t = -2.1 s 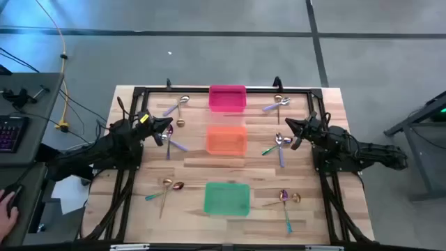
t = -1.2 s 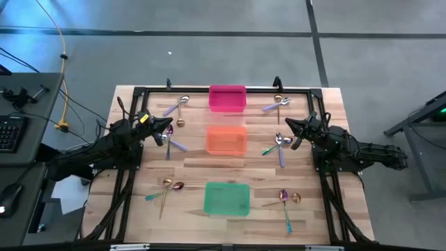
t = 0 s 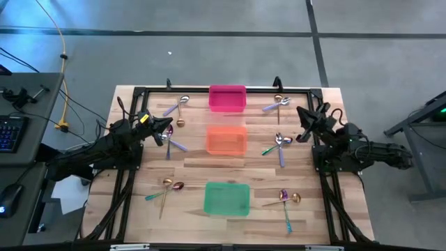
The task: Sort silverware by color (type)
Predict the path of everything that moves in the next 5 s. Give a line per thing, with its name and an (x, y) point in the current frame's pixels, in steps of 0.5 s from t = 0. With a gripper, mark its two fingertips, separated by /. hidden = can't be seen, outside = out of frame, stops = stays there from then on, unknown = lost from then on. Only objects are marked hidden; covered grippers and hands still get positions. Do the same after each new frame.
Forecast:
silver spoon with lavender handle: (277, 104) (277, 104) (277, 104) (277, 104) (274, 102) (271, 101) (258, 109) (229, 131) (229, 138) (229, 145) (229, 149)
robot's right gripper: (296, 107)/(296, 107) (274, 92)/(276, 91) (267, 101)/(271, 95) (270, 110)/(272, 102) (272, 110)/(273, 105) (273, 106)/(274, 105) (259, 113)/(259, 113) (226, 130)/(226, 130) (224, 135)/(224, 135) (223, 136)/(224, 132) (211, 127)/(211, 126)

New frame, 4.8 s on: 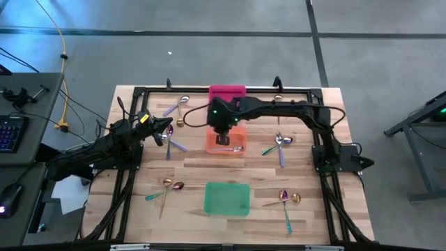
gold spoon: (180, 115) (180, 115) (180, 115) (180, 115) (180, 115) (180, 115) (180, 115) (180, 115) (179, 114) (183, 106) (201, 98)
silver spoon with lavender handle: (177, 105) (177, 105) (177, 105) (177, 105) (177, 105) (177, 105) (177, 105) (177, 105) (186, 107) (189, 108) (190, 108)
robot's left gripper: (173, 119)/(173, 119) (173, 119)/(173, 119) (173, 119)/(173, 119) (172, 118)/(172, 118) (178, 123)/(178, 123) (179, 114)/(183, 116) (179, 112)/(186, 115) (176, 112)/(183, 114) (179, 114)/(180, 114) (184, 109)/(184, 109) (206, 93)/(206, 93)
robot's right gripper: (215, 129)/(215, 128) (223, 123)/(223, 123) (247, 124)/(247, 124) (249, 120)/(249, 120) (249, 117)/(249, 117) stops

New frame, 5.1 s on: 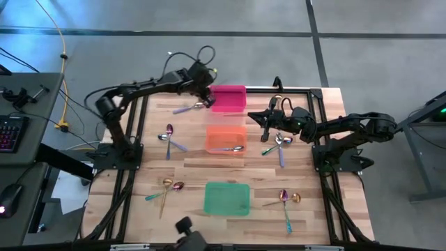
gold spoon: (206, 96) (225, 94) (227, 97) (227, 100) stops
robot's left gripper: (211, 92)/(211, 92) (224, 95)/(224, 95) (222, 97)/(222, 97) (222, 99)/(223, 100) (225, 96)/(226, 96) (234, 97)/(234, 97) (234, 97)/(234, 97) (219, 100)/(219, 100) (201, 111)/(201, 111) (199, 114)/(199, 114) (199, 114)/(199, 114)
robot's right gripper: (248, 114)/(248, 114) (248, 114)/(248, 114) (248, 114)/(248, 114) (248, 114)/(248, 114) (248, 114)/(248, 114) (247, 115)/(247, 115) (247, 117)/(247, 117) (248, 115)/(248, 115) (245, 116)/(245, 116) (264, 131)/(264, 127) (269, 150)/(269, 144)

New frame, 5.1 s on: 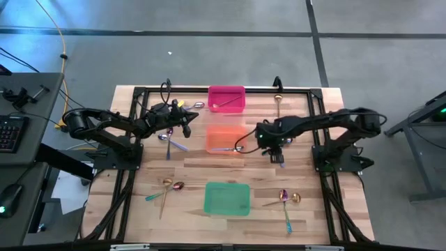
iridescent spoon with green handle: (277, 146) (278, 146) (276, 147) (262, 155) (242, 175) (232, 187) (227, 195) (228, 195) (229, 198) stops
robot's right gripper: (270, 151)/(270, 145) (275, 150)/(274, 147) (274, 147)/(274, 147) (260, 153)/(260, 153) (230, 179)/(230, 179) (224, 193)/(224, 193) (224, 193)/(224, 193) (226, 193)/(226, 193) (224, 193)/(225, 190) (217, 178)/(217, 178) (213, 154)/(213, 154)

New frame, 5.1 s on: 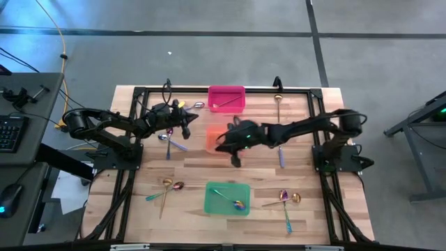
silver spoon with lavender handle: (172, 142) (172, 142) (172, 142) (172, 142) (172, 142) (172, 143) (180, 130) (201, 127) (220, 130) (229, 134) (229, 139)
robot's left gripper: (199, 116)/(199, 116) (201, 125)/(201, 125) (181, 140)/(181, 142) (178, 140)/(177, 146) (177, 140)/(176, 145) (176, 143)/(176, 145) (184, 127)/(184, 129) (207, 113)/(208, 114) (227, 124)/(227, 125) (233, 130)/(234, 132) (232, 134)/(232, 135)
robot's right gripper: (216, 149)/(216, 149) (239, 133)/(239, 133) (251, 129)/(251, 129) (250, 129)/(250, 129) (250, 129)/(250, 129) (250, 129)/(250, 129) (253, 113)/(253, 113) (246, 95)/(246, 95) (247, 90)/(247, 90) (252, 85)/(252, 85) (254, 83)/(254, 83)

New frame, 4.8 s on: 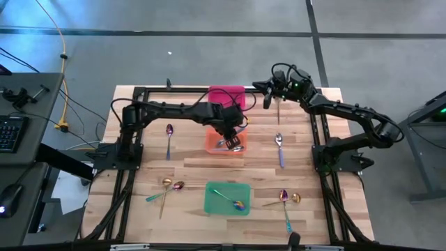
robot's left gripper: (233, 133)/(233, 135) (227, 132)/(229, 135) (229, 121)/(229, 121) (227, 110)/(227, 110) (210, 116)/(210, 116) (189, 133)/(189, 133) (174, 169)/(174, 170) (172, 186)/(173, 190) (171, 187)/(172, 191) (171, 187)/(171, 190) (174, 194)/(174, 194)
robot's right gripper: (253, 84)/(253, 84) (254, 83)/(254, 83) (254, 84)/(254, 84) (253, 89)/(253, 89) (250, 109)/(250, 109) (252, 110)/(252, 110) (250, 115)/(250, 115) stops

